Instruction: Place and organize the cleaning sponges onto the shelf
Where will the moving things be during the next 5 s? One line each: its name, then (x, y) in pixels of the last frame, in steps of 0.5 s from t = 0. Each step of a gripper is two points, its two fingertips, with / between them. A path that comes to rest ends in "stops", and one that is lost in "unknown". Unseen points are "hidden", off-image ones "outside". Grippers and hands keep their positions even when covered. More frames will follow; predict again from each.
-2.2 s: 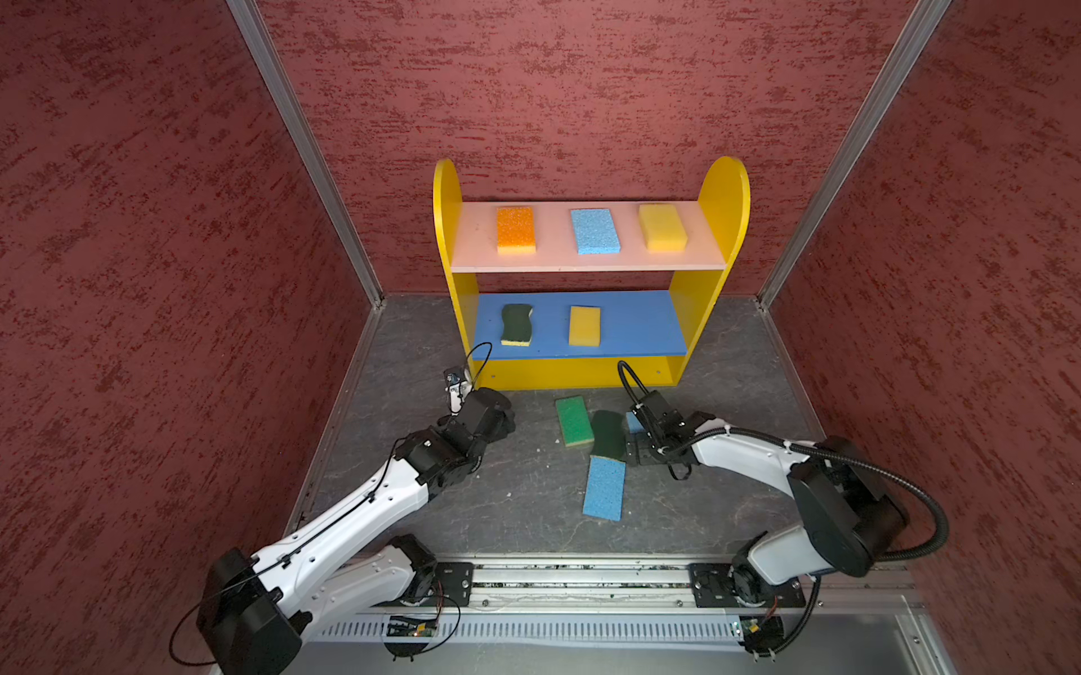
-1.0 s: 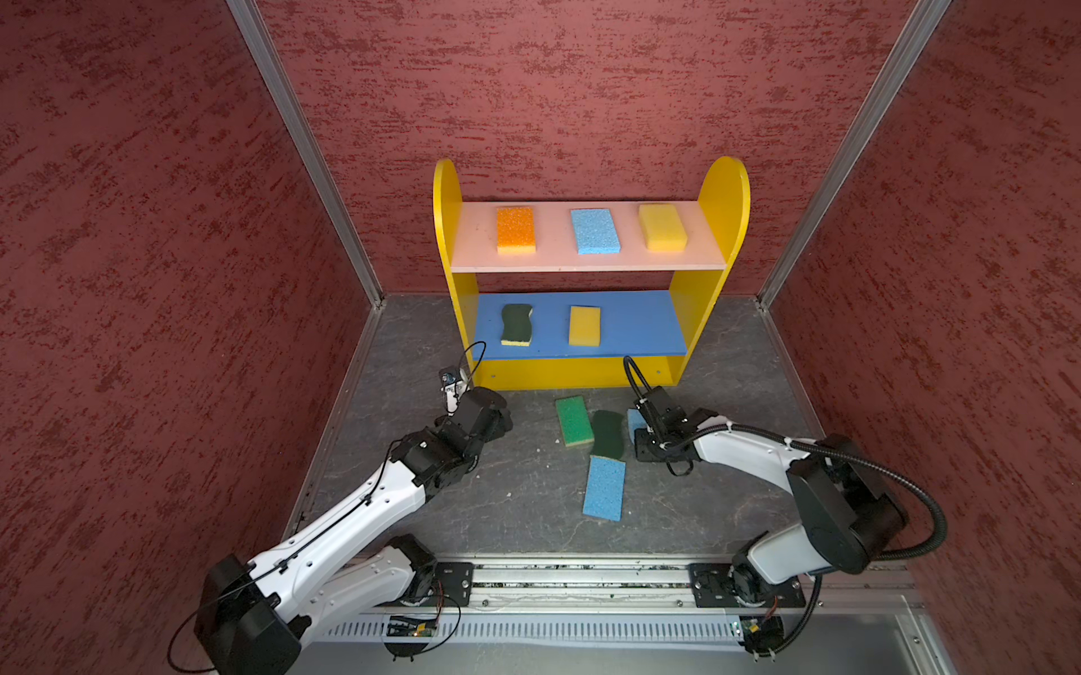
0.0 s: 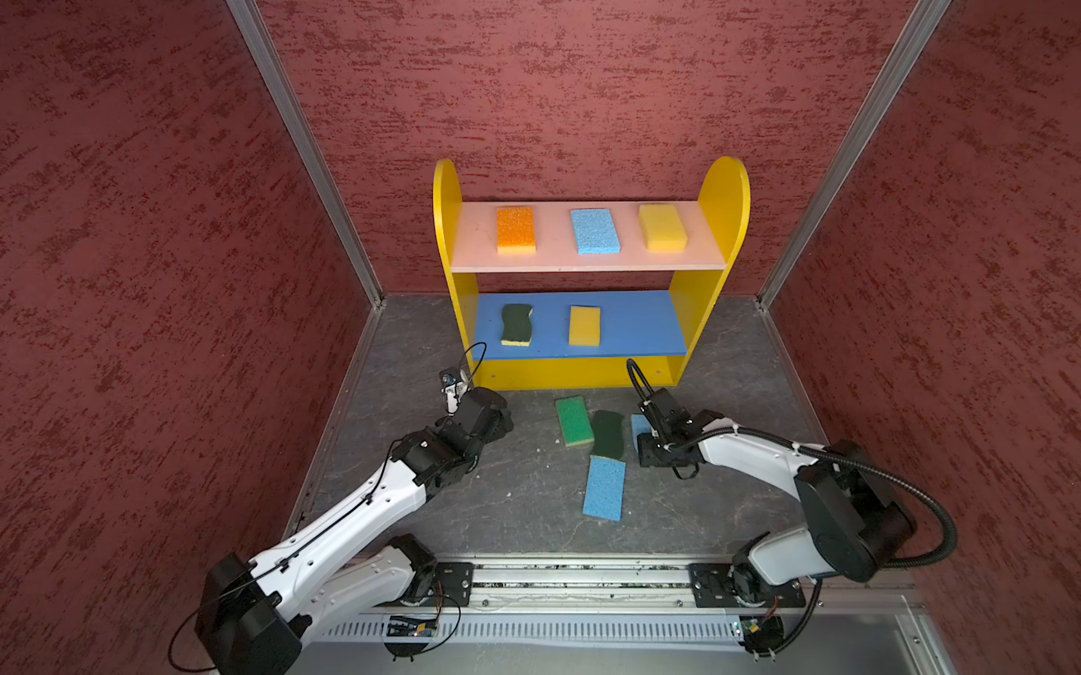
light blue sponge: (647, 432) (655, 418) (655, 387) (651, 351) (650, 331) (651, 323) (648, 318) stops
robot's right gripper: (640, 456)/(662, 455) (648, 444)/(671, 444) (648, 409)/(673, 408) (640, 376)/(665, 373) (640, 354)/(666, 353) (642, 346)/(667, 344) (638, 339)/(662, 338) stops

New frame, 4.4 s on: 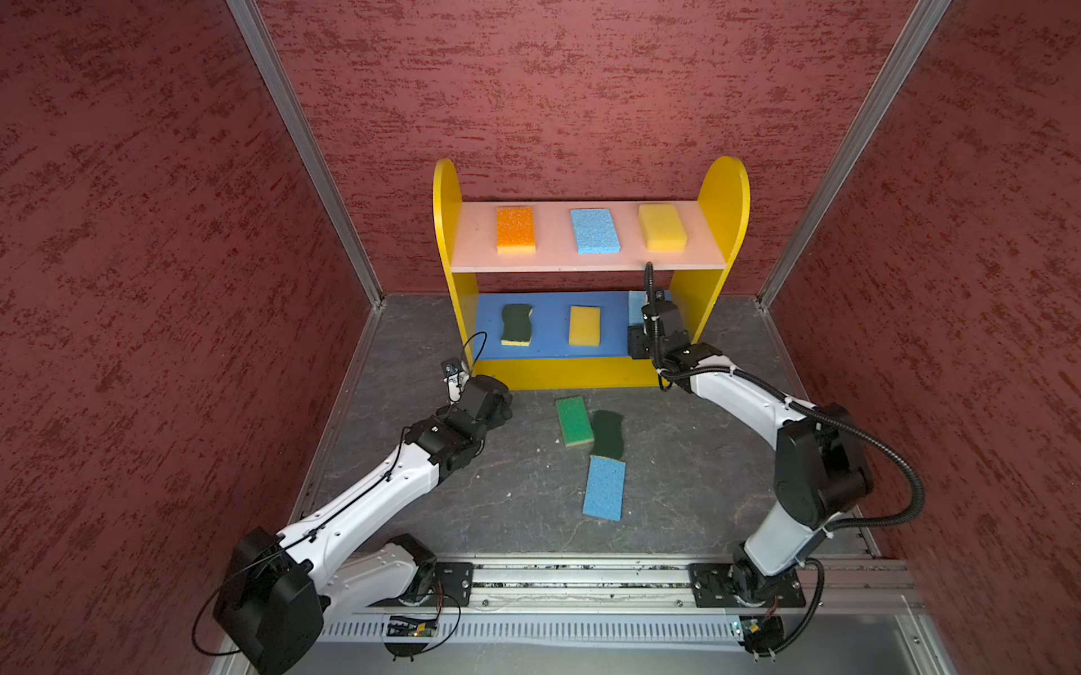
robot's right gripper: (634, 332)/(660, 331) (635, 332)/(662, 331) (636, 333)/(663, 331) (634, 334)/(663, 331) (633, 335)/(666, 331) (632, 337)/(666, 333) (632, 338)/(668, 334) (632, 332)/(669, 330) (623, 342)/(653, 342) (604, 348)/(620, 350) (595, 350)/(608, 353)

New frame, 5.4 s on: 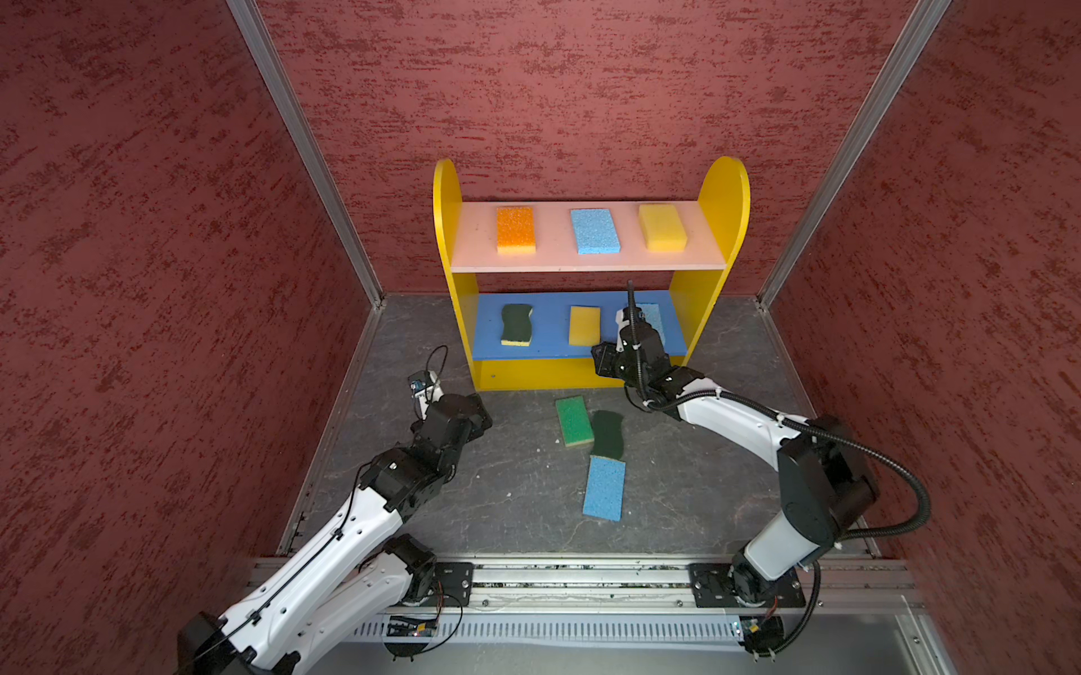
robot's left gripper: (442, 414)/(478, 397) (442, 414)/(478, 397) (442, 414)/(478, 397) (441, 414)/(477, 397) (440, 414)/(477, 397) (444, 415)/(481, 399) (464, 422)/(503, 414) (485, 429)/(525, 425) (518, 433)/(558, 430) (547, 432)/(586, 429) (555, 431)/(591, 426)
robot's right gripper: (593, 349)/(604, 350) (593, 341)/(604, 343) (595, 344)/(605, 346) (597, 343)/(608, 345) (596, 340)/(607, 342) (602, 340)/(625, 344) (611, 364)/(648, 371) (634, 392)/(670, 400) (653, 424)/(691, 437) (673, 441)/(713, 458) (675, 440)/(715, 457)

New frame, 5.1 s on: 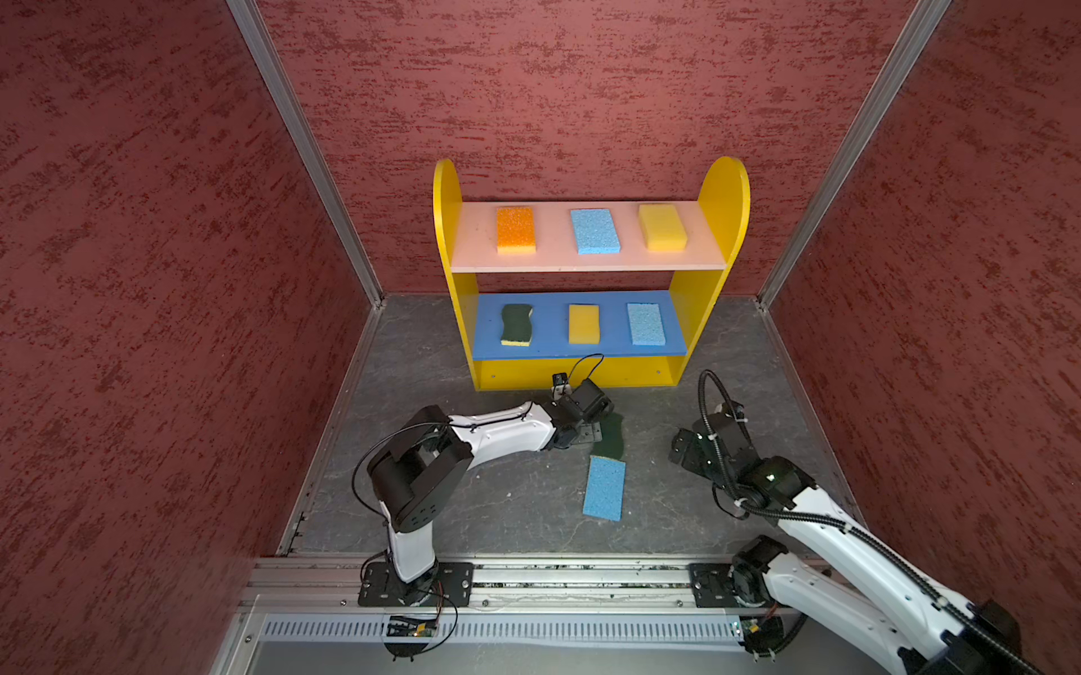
bright green sponge: hidden hidden hidden hidden hidden (574, 418) (574, 418) (574, 418) (567, 422) (546, 429) (508, 422)
robot's left gripper: (554, 432)/(590, 426) (558, 434)/(593, 429) (555, 434)/(589, 429) (542, 436)/(575, 432) (536, 431)/(571, 443) (539, 418)/(572, 434) (549, 422)/(581, 437) (549, 424)/(580, 436) (548, 433)/(574, 442) (527, 449)/(552, 452) (494, 448)/(520, 444)

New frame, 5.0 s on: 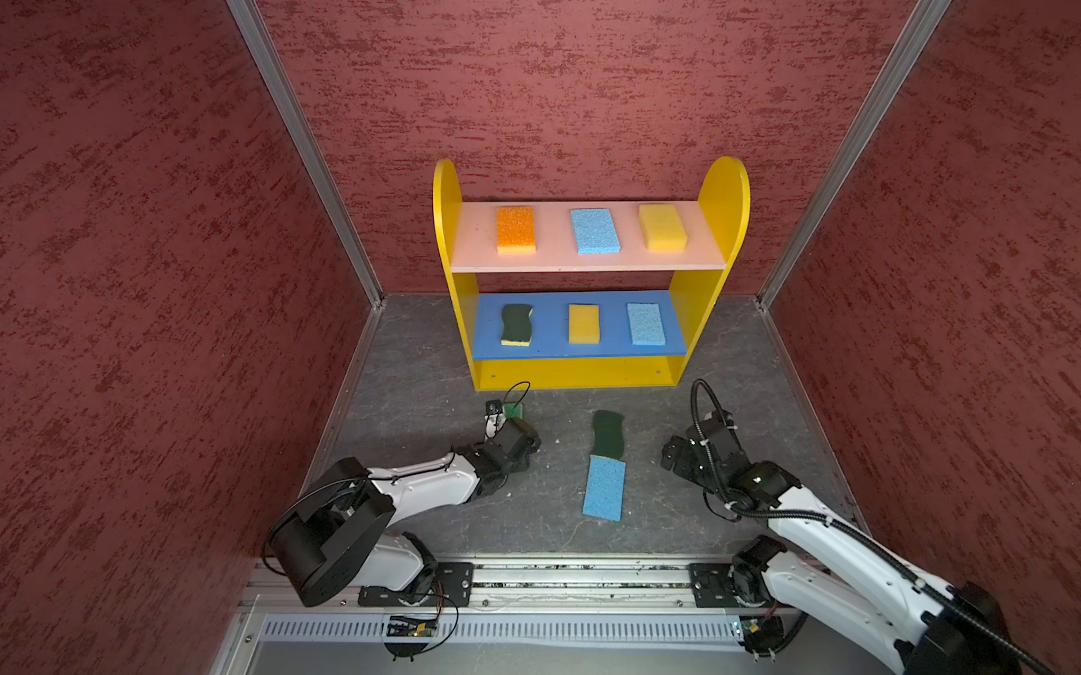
bright green sponge: (508, 422) (507, 402) (509, 383) (510, 374) (510, 373) (510, 370) hidden hidden hidden hidden hidden
robot's left gripper: (494, 448)/(520, 444) (493, 426)/(518, 423) (495, 408)/(520, 405) (498, 396)/(522, 394) (498, 399)/(522, 397) (497, 397)/(521, 395) (499, 375)/(523, 372) stops

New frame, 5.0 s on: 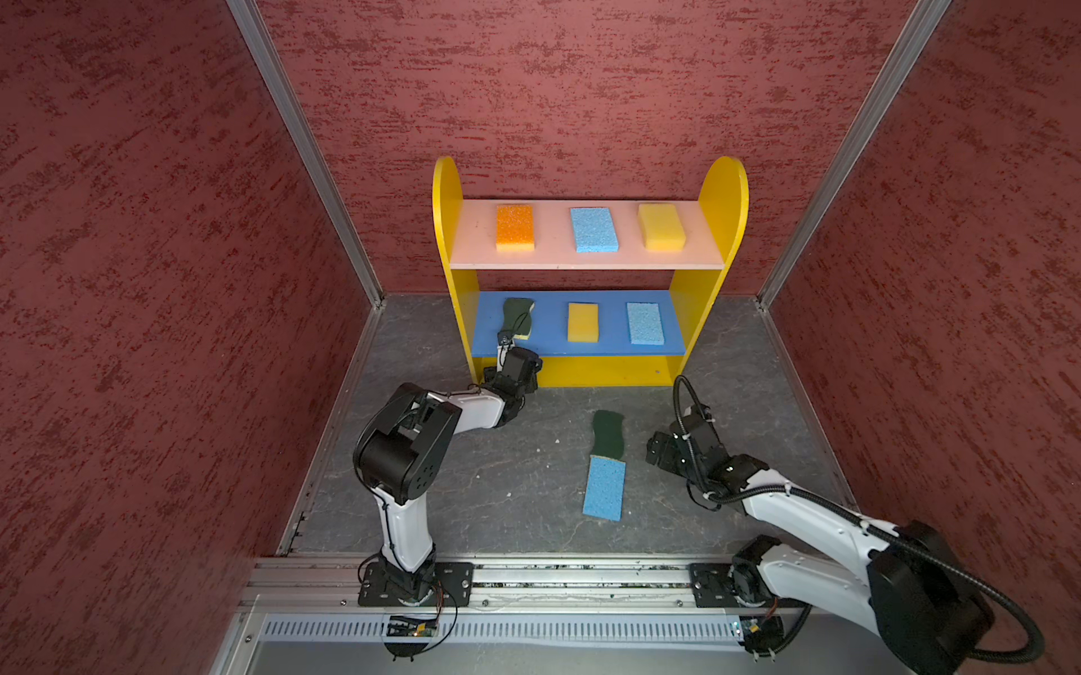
robot's left gripper: (498, 370)/(526, 366) (496, 371)/(527, 369) (486, 401)/(515, 396) (488, 410)/(504, 404) (497, 404)/(501, 401) (500, 403)/(500, 403) (501, 405)/(501, 405) (503, 394)/(503, 394) (509, 388)/(509, 388) (511, 381)/(511, 381) (513, 378)/(513, 377)

